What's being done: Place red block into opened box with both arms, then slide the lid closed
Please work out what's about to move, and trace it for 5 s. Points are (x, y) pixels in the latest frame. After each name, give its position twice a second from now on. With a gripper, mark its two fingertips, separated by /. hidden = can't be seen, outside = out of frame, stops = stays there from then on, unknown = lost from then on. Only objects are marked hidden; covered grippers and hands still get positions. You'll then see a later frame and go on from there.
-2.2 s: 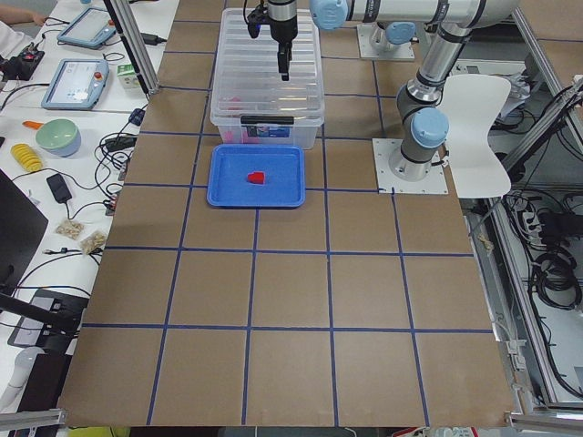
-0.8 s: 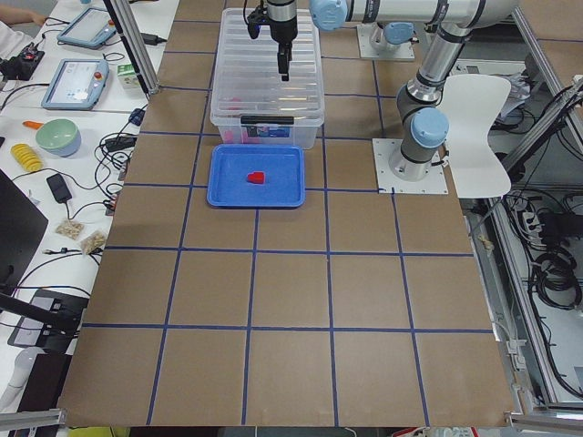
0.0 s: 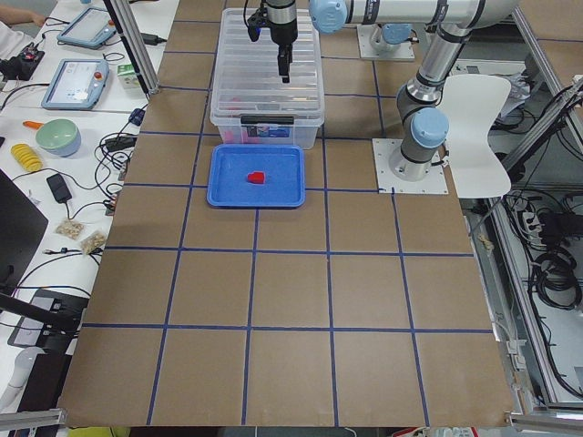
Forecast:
red block: (256, 178) (256, 178) (256, 178) (256, 178) (256, 178) (256, 178) (256, 178) (256, 178) (249, 172) (240, 148) (240, 99)
translucent ribbed box lid: (268, 64) (268, 62) (269, 60) (269, 49) (269, 38) (270, 26) (270, 24) stops
robot's left gripper: (287, 83)/(290, 65) (281, 105)/(282, 86) (271, 136)/(274, 115) (259, 158)/(262, 136) (255, 175)/(258, 154) (255, 184)/(257, 164) (257, 187)/(258, 166) (259, 183)/(259, 174) (251, 178)/(251, 171) (237, 150)/(238, 142) (241, 107)/(242, 99)
robot's right gripper: (268, 15)/(270, 3) (268, 18)/(269, 7) (265, 13)/(266, 2) (266, 5)/outside outside outside outside outside outside outside outside

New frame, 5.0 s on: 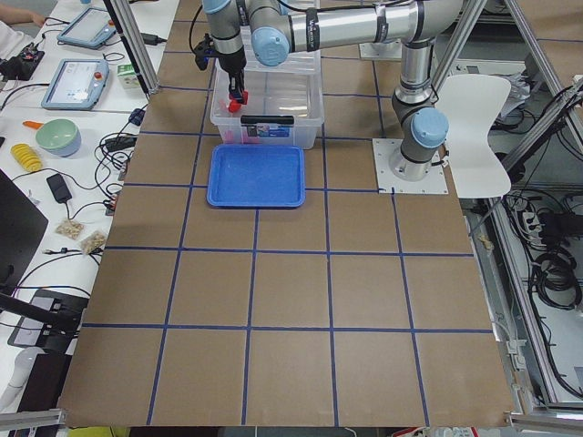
red block: (240, 96) (249, 100) (258, 104) (263, 109) (264, 113) hidden hidden hidden hidden hidden hidden
robot's left gripper: (241, 105)/(242, 97) (255, 92)/(255, 86) (263, 105)/(264, 98) (268, 115)/(268, 108) (269, 119)/(269, 112) (268, 124)/(268, 118) (268, 127)/(269, 116) (264, 123)/(265, 106) (260, 100)/(262, 82) (272, 70)/(273, 51) (289, 75)/(290, 57)

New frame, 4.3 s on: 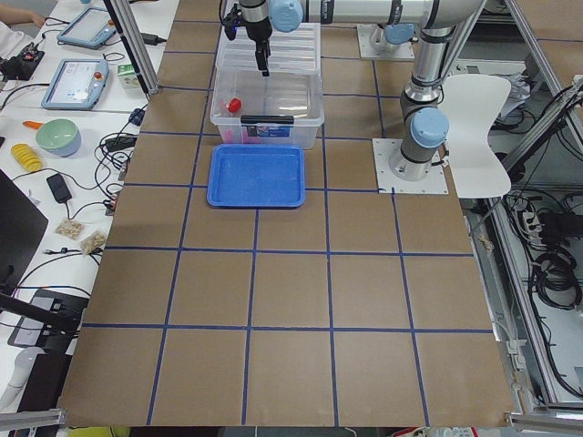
translucent ribbed box lid: (271, 21) (271, 21) (271, 21) (271, 21) (270, 25) (270, 30) (269, 38) (269, 49) (268, 60) stops
robot's left gripper: (267, 77)/(269, 58) (283, 71)/(284, 52) (290, 81)/(291, 64) (291, 82)/(291, 64) (291, 82)/(292, 64) (291, 82)/(292, 64) (290, 85)/(290, 67) stops
robot's right gripper: outside outside outside outside outside outside (275, 0)/outside (272, 8)/outside (272, 12)/(270, 1) (271, 14)/(269, 3) outside

